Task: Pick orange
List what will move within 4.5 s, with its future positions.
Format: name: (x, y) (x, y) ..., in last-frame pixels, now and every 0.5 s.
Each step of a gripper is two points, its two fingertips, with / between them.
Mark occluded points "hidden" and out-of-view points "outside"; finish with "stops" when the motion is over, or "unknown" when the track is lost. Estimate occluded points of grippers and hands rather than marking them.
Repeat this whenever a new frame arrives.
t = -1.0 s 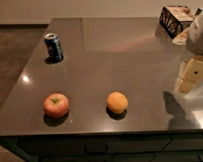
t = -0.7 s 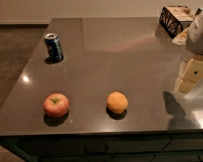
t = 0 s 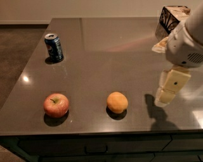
orange: (117, 103) (117, 103) (117, 103) (117, 103) (117, 103) (117, 100) (119, 94) (124, 83) (130, 67) (131, 63)
robot gripper: (159, 105)/(153, 49) (136, 114)/(129, 58) (122, 121)/(114, 68) (120, 126)/(110, 73) (118, 123)/(108, 80) (117, 113)/(111, 88) (119, 104)/(115, 85) (123, 93)/(119, 74) (129, 78)/(125, 59) (130, 73)/(125, 54)

